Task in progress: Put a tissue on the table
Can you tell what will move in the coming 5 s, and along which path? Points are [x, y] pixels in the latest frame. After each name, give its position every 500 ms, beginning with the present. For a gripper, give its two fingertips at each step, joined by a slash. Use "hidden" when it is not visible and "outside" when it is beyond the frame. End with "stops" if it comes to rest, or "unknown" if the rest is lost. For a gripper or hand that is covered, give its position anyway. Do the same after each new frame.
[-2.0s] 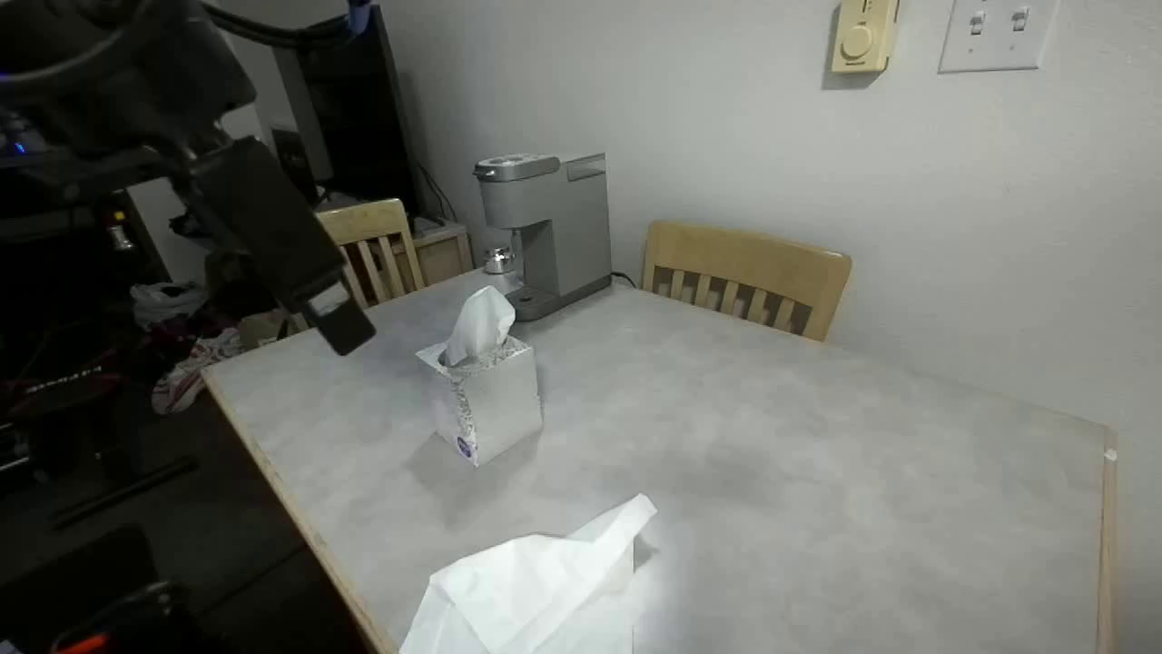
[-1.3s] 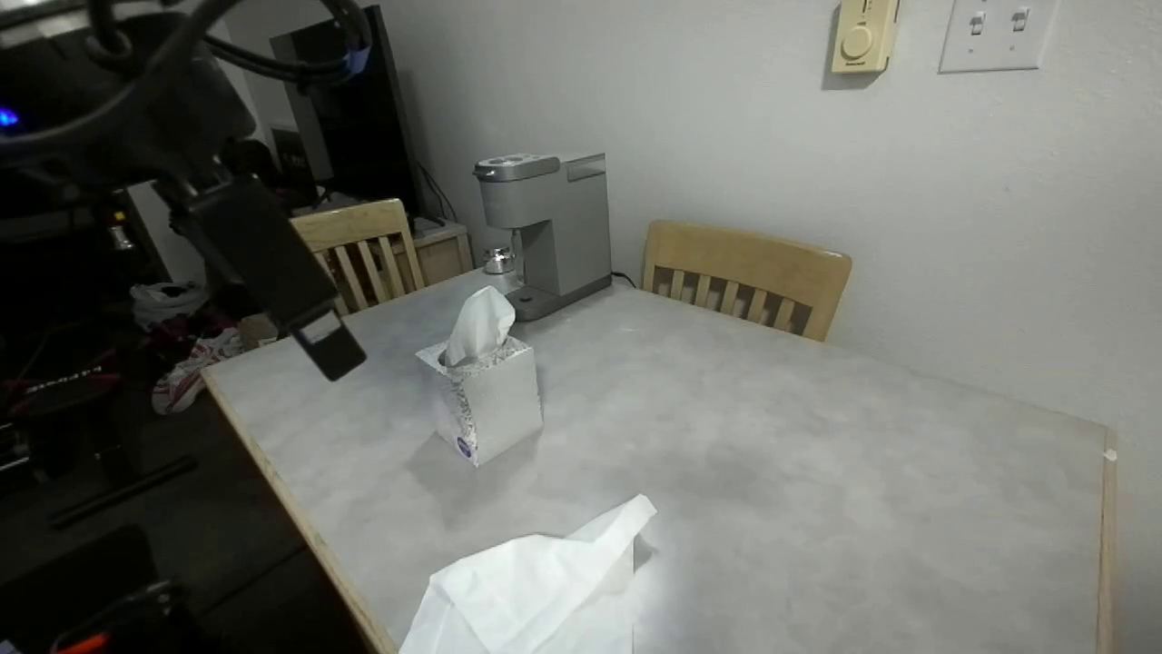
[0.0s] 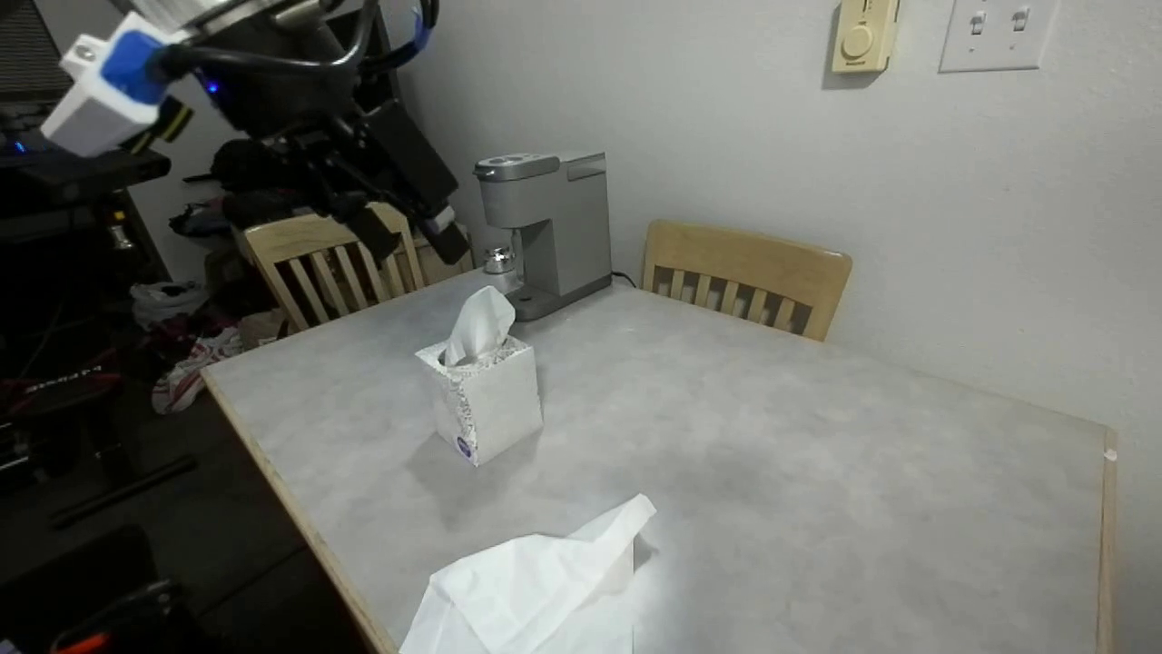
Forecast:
gripper: [458, 250]/[391, 250] [493, 204]/[425, 210] [503, 174]/[435, 183] [505, 175]/[437, 184] [500, 195]/[434, 200] [513, 212]/[452, 217] [518, 229]/[464, 229] [539, 240]/[485, 241] [528, 262]/[478, 258] [504, 292]/[459, 279] [489, 331]/[453, 313]

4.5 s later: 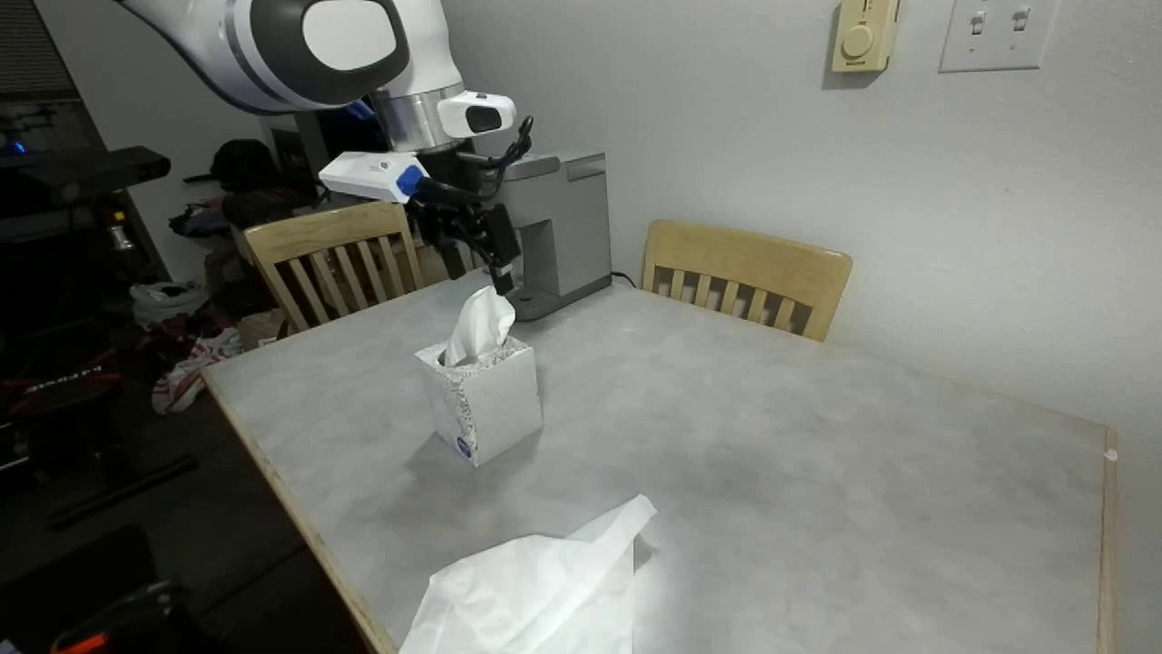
white tissue: [479, 329] [479, 330] [478, 330] [477, 331] [477, 321] [481, 292] [506, 250] [554, 229] [602, 241] [629, 296] [617, 378]
gripper: [505, 289]/[460, 276] [490, 330]/[452, 312] [480, 329]/[463, 320] [469, 322]/[468, 322] [473, 310]/[472, 310] [486, 253]/[485, 253] [503, 192]/[502, 192] [547, 156]/[546, 156] [597, 161]/[596, 161] [628, 213]/[627, 213] [610, 306]/[609, 306]

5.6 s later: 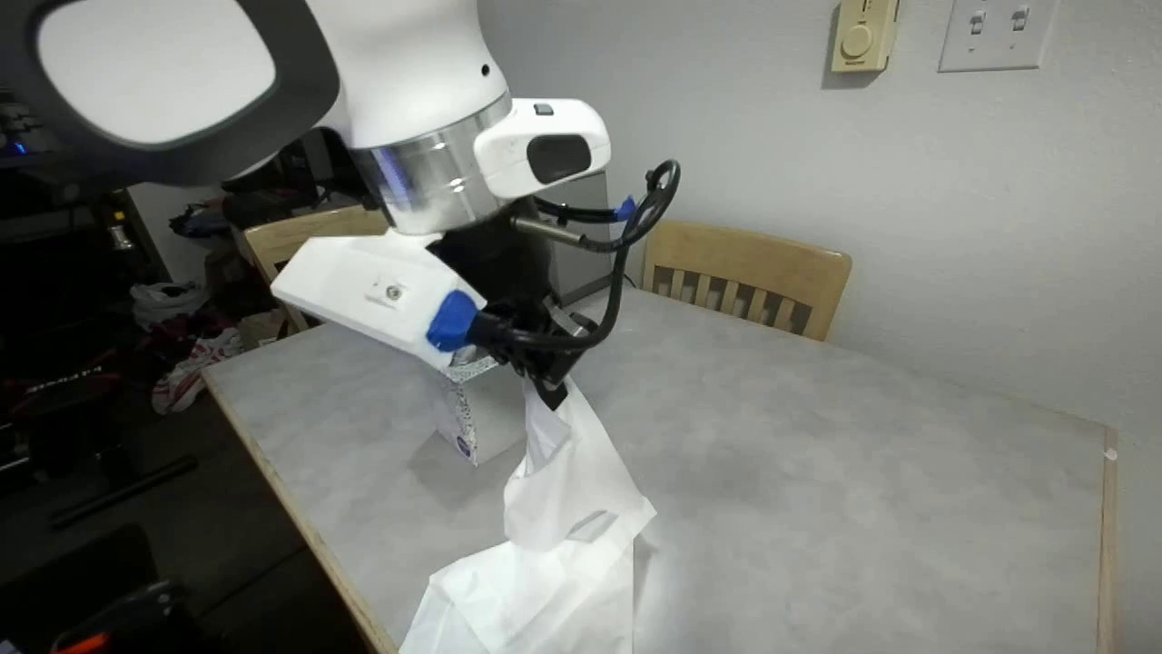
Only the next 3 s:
white tissue: [568, 478] [559, 537] [564, 578] [565, 591] [561, 585] [548, 578] [530, 571]
gripper: [555, 403]/[554, 402] [524, 481]/[523, 480] [506, 557]/[505, 556] [525, 559]/[522, 556] [574, 551]/[531, 515] [603, 540]/[528, 485] [625, 458]/[544, 417]

